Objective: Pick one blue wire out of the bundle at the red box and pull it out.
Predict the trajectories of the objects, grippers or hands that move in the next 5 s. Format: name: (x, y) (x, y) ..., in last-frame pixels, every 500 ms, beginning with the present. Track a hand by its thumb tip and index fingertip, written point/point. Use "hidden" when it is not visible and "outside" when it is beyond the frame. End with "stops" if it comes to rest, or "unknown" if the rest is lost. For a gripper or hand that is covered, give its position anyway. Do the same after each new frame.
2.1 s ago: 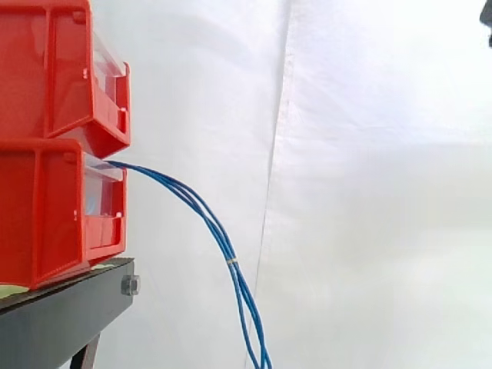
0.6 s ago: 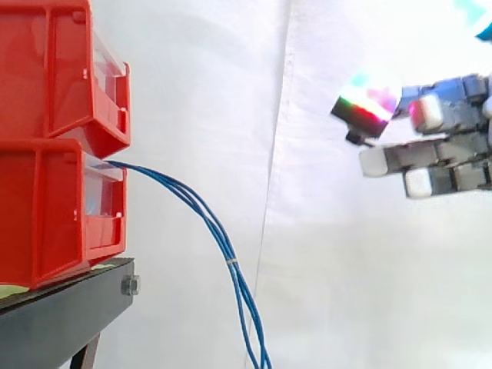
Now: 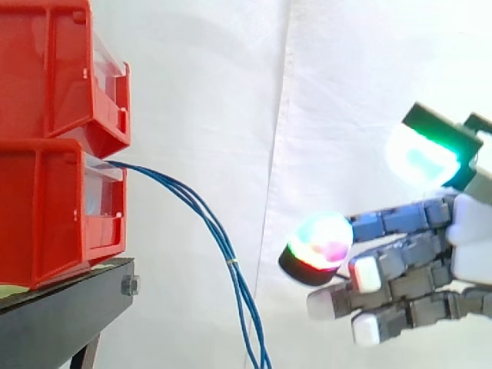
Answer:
bundle of blue wires: (219, 234) (219, 234) (219, 234) (225, 234) (230, 233) (233, 233) (227, 234) (221, 234) stops
five-fingered robot hand: (411, 165)/(327, 233) (369, 200)/(273, 259) (309, 228)/(211, 278) (310, 230)/(217, 277) (311, 232)/(222, 276) (309, 238)/(228, 277) (295, 261)/(235, 287) (291, 260)/(233, 284) (291, 281)/(227, 299) (287, 292)/(221, 304) (281, 283)/(215, 293)

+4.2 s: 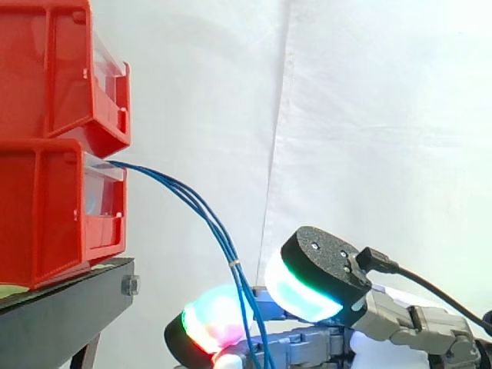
bundle of blue wires: (221, 234) (221, 234) (221, 234) (221, 234) (222, 234) (222, 234) (224, 234) (227, 233) (229, 233) (233, 231) (237, 230)
five-fingered robot hand: (291, 297)/(224, 311) (285, 288)/(219, 300) (279, 280)/(213, 289) (273, 271)/(208, 278) (267, 258)/(203, 267) (263, 256)/(201, 264) (259, 256)/(204, 261) (258, 256)/(207, 259) (259, 254)/(210, 258) (262, 251)/(215, 254) (266, 247)/(219, 251)

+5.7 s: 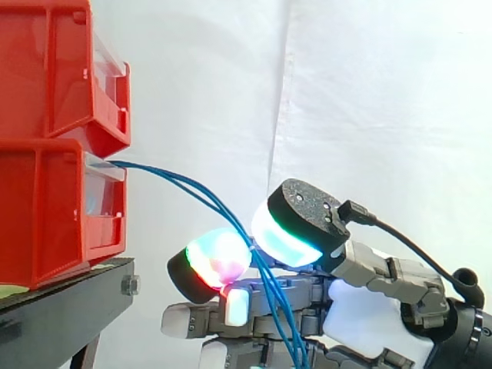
bundle of blue wires: (241, 230) (240, 230) (234, 232) (227, 234) (223, 234) (220, 234) (218, 235) (226, 234) stops
five-fingered robot hand: (275, 241)/(224, 253) (277, 242)/(226, 255) (275, 253)/(224, 265) (272, 261)/(223, 273) (270, 262)/(221, 273) (270, 263)/(219, 273) (270, 271)/(219, 280) (274, 258)/(221, 266) (274, 277)/(219, 280) (272, 276)/(219, 278) (268, 277)/(221, 277)

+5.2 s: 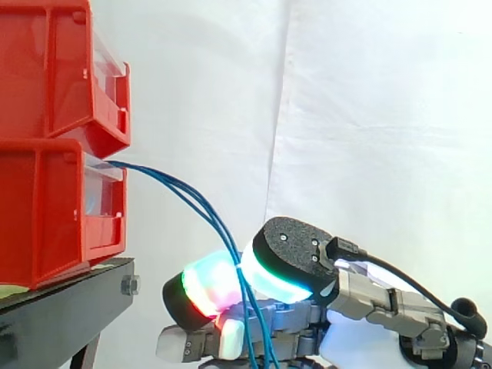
bundle of blue wires: (226, 234) (232, 233) (244, 220) (241, 223) (247, 220) (256, 213) (260, 211) (238, 237) (242, 236) (246, 235) (251, 233)
five-fingered robot hand: (265, 278)/(223, 277) (268, 269)/(226, 269) (269, 230)/(226, 232) (262, 221)/(220, 231) (264, 209)/(222, 219) (269, 193)/(227, 200) (273, 193)/(234, 202) (272, 248)/(238, 258) (273, 241)/(241, 256) (274, 234)/(244, 254) (279, 224)/(248, 254)

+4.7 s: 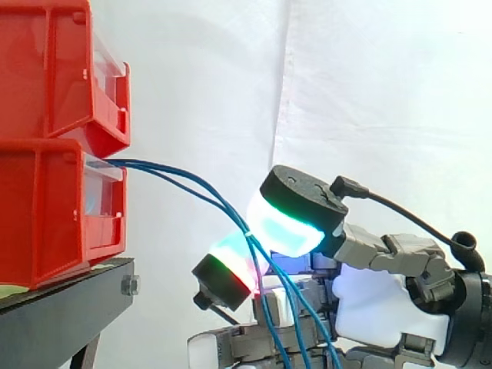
bundle of blue wires: (248, 234) (253, 232) (255, 231) (255, 230) (255, 230) (254, 217) (251, 213) (249, 214) (239, 221) (245, 223) (243, 223)
five-fingered robot hand: (274, 231)/(245, 254) (283, 219)/(250, 254) (283, 219)/(251, 251) (281, 223)/(251, 248) (279, 226)/(251, 244) (266, 199)/(238, 216) (262, 192)/(233, 209) (258, 196)/(228, 213) (252, 202)/(218, 219) (256, 185)/(219, 218) (256, 193)/(219, 218)

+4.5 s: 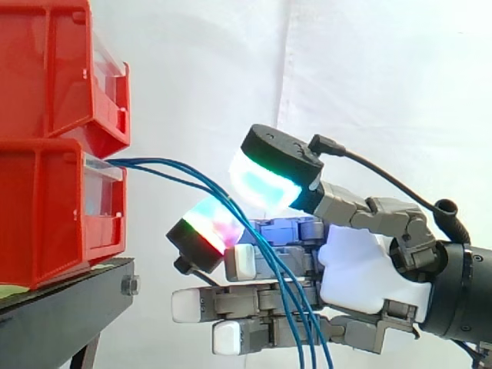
bundle of blue wires: (245, 223) (243, 223) (242, 222) (241, 221) (236, 223) (233, 228) (242, 226) (244, 226) (241, 226) (248, 224) (249, 223)
five-fingered robot hand: (256, 185)/(219, 218) (256, 193)/(219, 218) (256, 201)/(218, 218) (257, 206)/(218, 216) (254, 209)/(216, 216) (252, 206)/(211, 222) (257, 197)/(218, 220) (256, 199)/(223, 219) (256, 201)/(221, 221) (262, 194)/(230, 216) (261, 192)/(233, 216)

